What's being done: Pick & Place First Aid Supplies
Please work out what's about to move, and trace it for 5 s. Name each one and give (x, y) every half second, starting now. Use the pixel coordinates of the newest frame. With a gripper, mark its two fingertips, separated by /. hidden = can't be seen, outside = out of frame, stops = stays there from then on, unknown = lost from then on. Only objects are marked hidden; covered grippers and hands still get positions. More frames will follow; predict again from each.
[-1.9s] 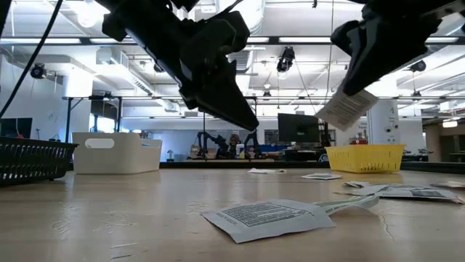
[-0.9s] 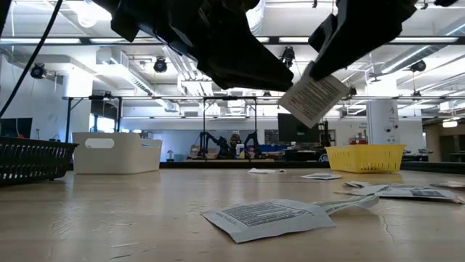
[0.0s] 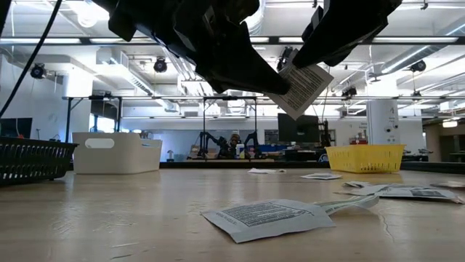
white packet with printed text: (299, 85) (276, 97) (229, 86) (182, 78) (150, 100) (137, 116) (131, 126) (126, 136) hidden hidden hidden
robot's left gripper: (284, 88)/(284, 88) (266, 111)/(266, 111) (216, 104)/(216, 104) (176, 78)/(176, 78) (146, 99)/(146, 99) (133, 118)/(133, 118) (129, 125)/(129, 125) (123, 140)/(124, 140) (120, 134)/(126, 134) (150, 106)/(155, 105) (183, 88)/(185, 85)
robot's right gripper: (298, 65)/(298, 65) (300, 71)/(297, 75) (335, 93)/(326, 98) (342, 91)/(336, 95) (339, 92)/(335, 94) (338, 91)/(334, 93) (338, 91)/(334, 94) (337, 91)/(333, 93) (338, 91)/(333, 93) (351, 104)/(347, 105) (356, 108)/(352, 109)

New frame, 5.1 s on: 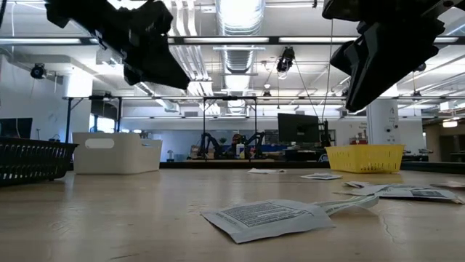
white square packet with dark label: (267, 219) (267, 219) (267, 219) (267, 219) (267, 218) (260, 216) (253, 205) (260, 191) (265, 185) stops
robot's left gripper: (186, 87)/(188, 83) (206, 94)/(203, 85) (240, 86)/(229, 67) (241, 160)/(229, 142) (232, 202)/(223, 190) (223, 220)/(216, 210) (204, 252)/(199, 252) (218, 237)/(220, 238) (245, 204)/(250, 202) (253, 160)/(253, 159) (249, 162)/(249, 162)
robot's right gripper: (355, 107)/(352, 108) (351, 107)/(348, 108) (347, 109)/(345, 110) (349, 114)/(347, 115) (348, 114)/(346, 115) (348, 114)/(346, 115) (347, 113)/(345, 114) (345, 111)/(342, 112) (339, 112)/(335, 111) (337, 131)/(332, 129) (332, 160)/(327, 157)

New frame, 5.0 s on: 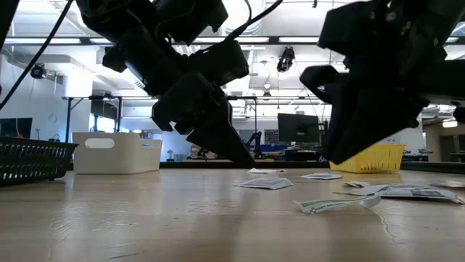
white square packet with dark label: (264, 183) (264, 183) (262, 182) (259, 182) (258, 179) (259, 176) (260, 173) (267, 171) (290, 146) (304, 97) (295, 88)
large flat packet with dark print: (417, 194) (417, 194) (414, 193) (412, 193) (403, 193) (392, 193) (384, 194) (394, 194) (411, 194) stops
small flat white packet: (362, 190) (362, 190) (359, 190) (357, 189) (351, 189) (343, 190) (337, 190) (341, 190) stops
robot's left gripper: (249, 162)/(249, 162) (250, 178)/(250, 178) (242, 187)/(242, 187) (236, 195)/(236, 195) (235, 196)/(235, 196) (244, 190)/(244, 190) (248, 187)/(248, 187) (246, 169)/(246, 169) (241, 123)/(241, 123) (254, 105)/(254, 104) (272, 82)/(272, 75)
robot's right gripper: (332, 160)/(327, 157) (298, 160)/(294, 157) (292, 183)/(285, 176) (285, 197)/(274, 185) (286, 196)/(275, 185) (273, 180)/(266, 170) (270, 175)/(265, 168) (275, 174)/(274, 174) (303, 144)/(303, 144) (316, 93)/(316, 93) (309, 92)/(309, 92)

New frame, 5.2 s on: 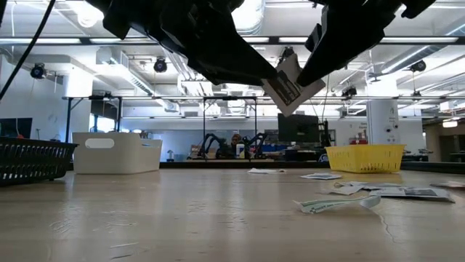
white square packet with dark label: (292, 84) (289, 80) (287, 84) (281, 94) (280, 91) (279, 89) (269, 91) (231, 89) (166, 88) (135, 122) (113, 142)
robot's left gripper: (272, 80)/(272, 73) (272, 79)/(272, 75) (271, 80)/(271, 80) (266, 89)/(266, 89) (264, 84)/(264, 84) (265, 82)/(265, 82) (262, 88)/(262, 88) (223, 81)/(223, 81) (160, 84)/(160, 84) (131, 119)/(131, 119) (115, 137)/(115, 137)
robot's right gripper: (302, 85)/(302, 85) (298, 80)/(298, 80) (301, 79)/(298, 82) (304, 77)/(300, 80) (288, 61)/(286, 63) (278, 65)/(278, 65) (286, 72)/(286, 72) (298, 64)/(298, 64) (316, 65)/(316, 65) (323, 75)/(323, 75) (323, 75)/(323, 75)

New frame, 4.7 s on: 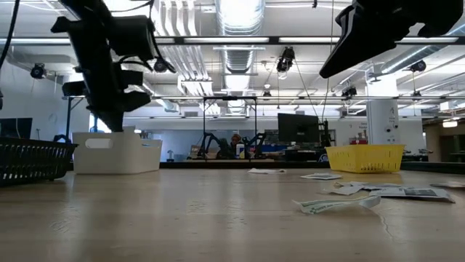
white square packet with dark label: (124, 137) (106, 146) hidden hidden hidden hidden hidden hidden hidden hidden hidden
robot's left gripper: (119, 132)/(119, 132) (115, 136)/(116, 137) (126, 120)/(131, 122) (169, 93)/(173, 92) (205, 74)/(208, 71) (245, 77)/(243, 68) (276, 50)/(267, 30) (301, 93)/(292, 76) (316, 123)/(303, 106) (322, 179)/(311, 165) (307, 214)/(301, 211)
robot's right gripper: (323, 75)/(323, 75) (324, 76)/(324, 76) (328, 79)/(327, 79) (346, 85)/(346, 85) (351, 86)/(351, 86) (351, 86)/(351, 86) (350, 86)/(350, 86) (349, 87)/(349, 87) (348, 87)/(348, 87) (349, 93)/(349, 93) (349, 95)/(349, 95)

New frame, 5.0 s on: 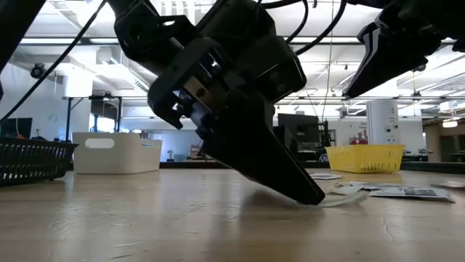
wrapped bandage with green print: (333, 202) (320, 191) (319, 191) (319, 191) (318, 191) (319, 191) (317, 175) (314, 156) (311, 137) (320, 115) (327, 101)
large flat packet with dark print: (411, 194) (411, 194) (411, 194) (411, 194) (394, 191) (387, 190) (382, 191) (378, 192) (373, 193) stops
small flat white packet: (343, 190) (351, 186) (351, 186) (352, 186) (346, 185) (342, 185) (339, 184) (336, 184) (333, 183) stops
robot's left gripper: (307, 214)/(301, 211) (304, 197)/(303, 197) (302, 199)/(300, 197) (300, 200)/(298, 198) (298, 201)/(294, 198) (298, 200)/(295, 196) (309, 191)/(306, 187) (307, 181)/(304, 176) (268, 137)/(264, 133) (261, 111)/(257, 109) (279, 90)/(278, 88)
robot's right gripper: (349, 95)/(349, 95) (355, 104)/(355, 104) (370, 117)/(370, 117) (366, 159)/(359, 155) (363, 190)/(343, 176) (344, 187)/(328, 174) (335, 190)/(324, 180) (331, 184)/(331, 184) (322, 142)/(322, 142) (331, 95)/(331, 95) (343, 100)/(343, 100)

